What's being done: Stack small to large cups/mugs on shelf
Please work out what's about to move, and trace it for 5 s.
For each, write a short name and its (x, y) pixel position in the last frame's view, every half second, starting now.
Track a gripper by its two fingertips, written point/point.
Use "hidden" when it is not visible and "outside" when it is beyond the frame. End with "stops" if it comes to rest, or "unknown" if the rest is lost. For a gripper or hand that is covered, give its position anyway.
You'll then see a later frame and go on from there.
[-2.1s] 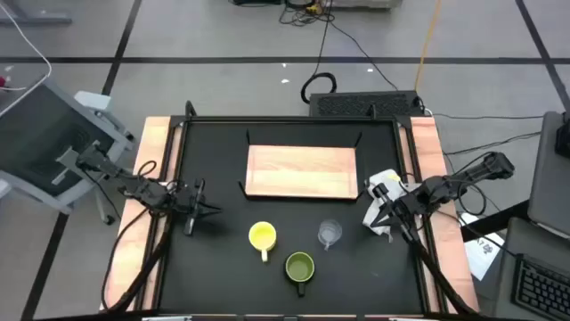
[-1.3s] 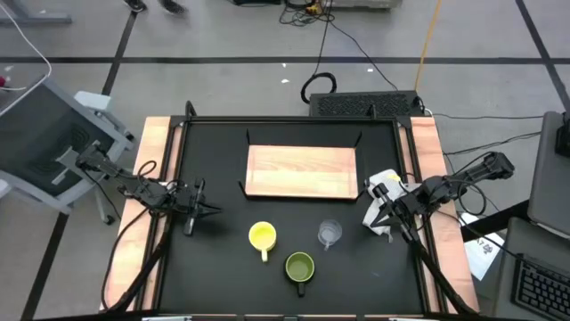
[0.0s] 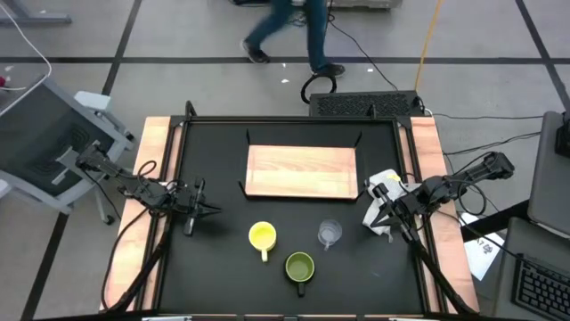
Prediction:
left gripper: (222, 211)/(222, 209) (222, 211)/(222, 209) (222, 211)/(222, 209) (222, 211)/(222, 209) (222, 210)/(222, 208) (219, 205)/(219, 202) (217, 202)/(217, 201) (217, 202)/(217, 201) (220, 203)/(220, 202) (238, 215)/(238, 213) (265, 225)/(265, 222)

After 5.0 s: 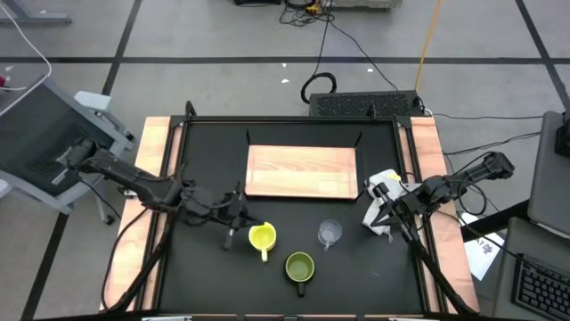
left gripper: (265, 225)/(265, 222) (273, 232)/(274, 229) (278, 222)/(279, 219) (302, 240)/(303, 237) (302, 247)/(303, 244) (303, 254)/(304, 251) (297, 262)/(299, 255) (297, 263)/(299, 251) stops

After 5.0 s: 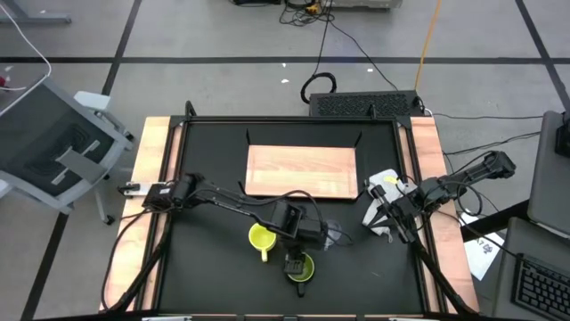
black mug with green interior: (300, 271) (300, 271) (300, 271) (297, 274) (294, 262) (291, 247) (286, 226) (286, 199) (279, 187) (271, 176) (266, 167)
left gripper: (297, 263)/(301, 250) (297, 263)/(301, 251) (298, 259)/(299, 255) (297, 260)/(298, 257) (295, 249)/(296, 246) (291, 235)/(292, 231) (285, 214)/(286, 211) (283, 188)/(284, 185) (276, 177)/(277, 173) (269, 166)/(269, 162) (264, 157)/(264, 154)

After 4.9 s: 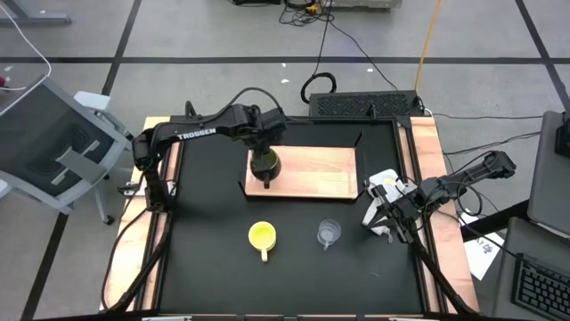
left gripper: (264, 157)/(264, 153) (265, 158)/(265, 155) (267, 159)/(267, 156) (267, 161)/(267, 158) (266, 164)/(266, 160) (266, 166)/(266, 160) (266, 168)/(266, 157) (266, 166)/(265, 154) (268, 158)/(266, 146) (269, 155)/(267, 143) (264, 155)/(262, 146)

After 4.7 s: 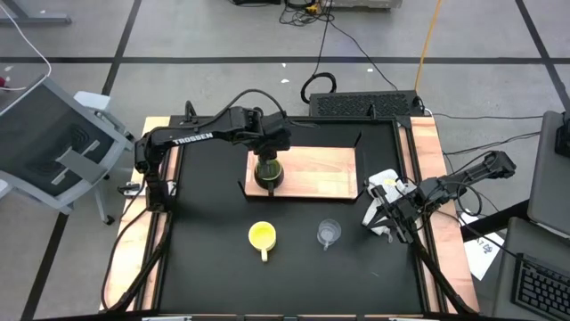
left gripper: (269, 154)/(267, 143) (260, 155)/(259, 148) (251, 156)/(251, 152) (240, 166)/(240, 163) (241, 182)/(241, 179) (238, 189)/(238, 186) (234, 192)/(234, 190) (231, 196)/(231, 193) stops
right gripper: (368, 228)/(366, 226) (368, 228)/(366, 226) (368, 228)/(366, 226) (368, 228)/(366, 226) (368, 228)/(366, 226) (368, 228)/(366, 225) (368, 228)/(366, 225) (368, 227)/(366, 225) (357, 227)/(355, 224) (346, 226)/(345, 223) (326, 227)/(324, 225)

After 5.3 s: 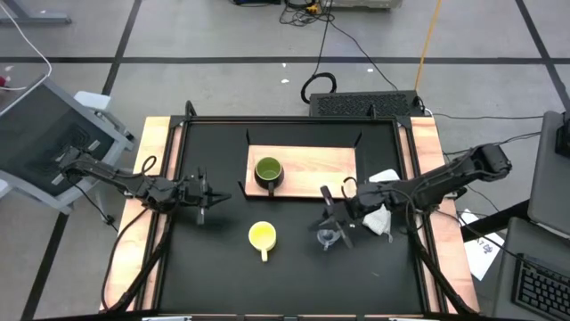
right gripper: (310, 229)/(308, 226) (293, 232)/(291, 229) (275, 237)/(273, 235) (265, 239)/(263, 236) (267, 229)/(263, 225) (274, 224)/(269, 219) (276, 225)/(270, 216) (273, 228)/(267, 216) (270, 230)/(266, 217) stops

